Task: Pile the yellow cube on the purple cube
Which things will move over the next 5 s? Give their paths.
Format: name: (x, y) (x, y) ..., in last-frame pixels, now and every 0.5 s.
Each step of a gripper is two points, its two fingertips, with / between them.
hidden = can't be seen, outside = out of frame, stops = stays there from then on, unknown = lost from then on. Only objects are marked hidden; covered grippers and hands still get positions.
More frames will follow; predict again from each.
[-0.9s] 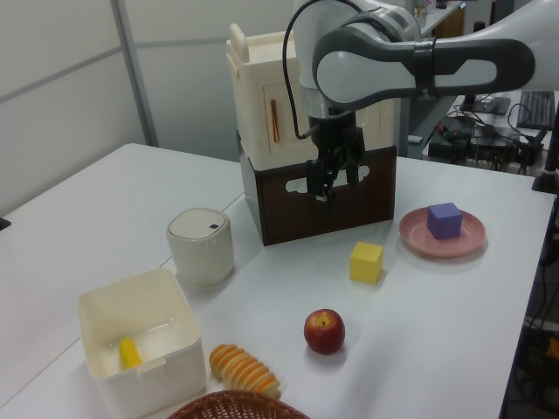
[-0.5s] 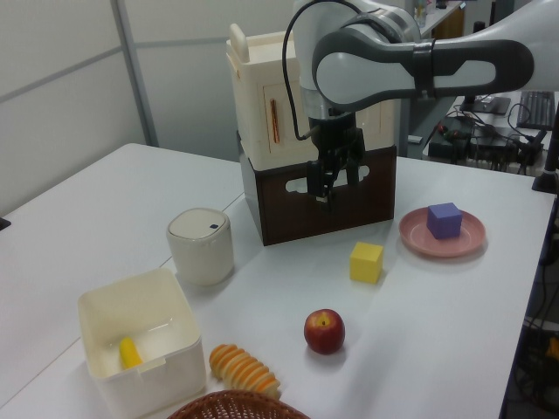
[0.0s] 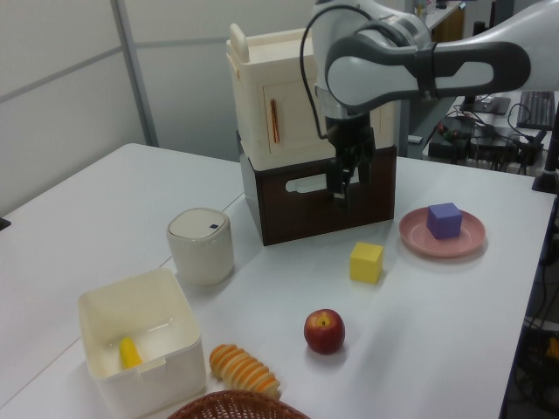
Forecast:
yellow cube: (366, 263) (366, 263) (366, 263) (365, 265) (393, 236) (423, 209) (443, 194) (451, 193) stops
gripper: (363, 182)/(343, 206) (375, 207)/(360, 230) (379, 237)/(366, 260) (376, 254)/(367, 272) (405, 224)/(398, 238) (439, 194)/(435, 207) (453, 185)/(450, 198) (460, 180)/(456, 197) (456, 176)/(452, 196) (434, 157)/(425, 178) (368, 175)/(347, 198)

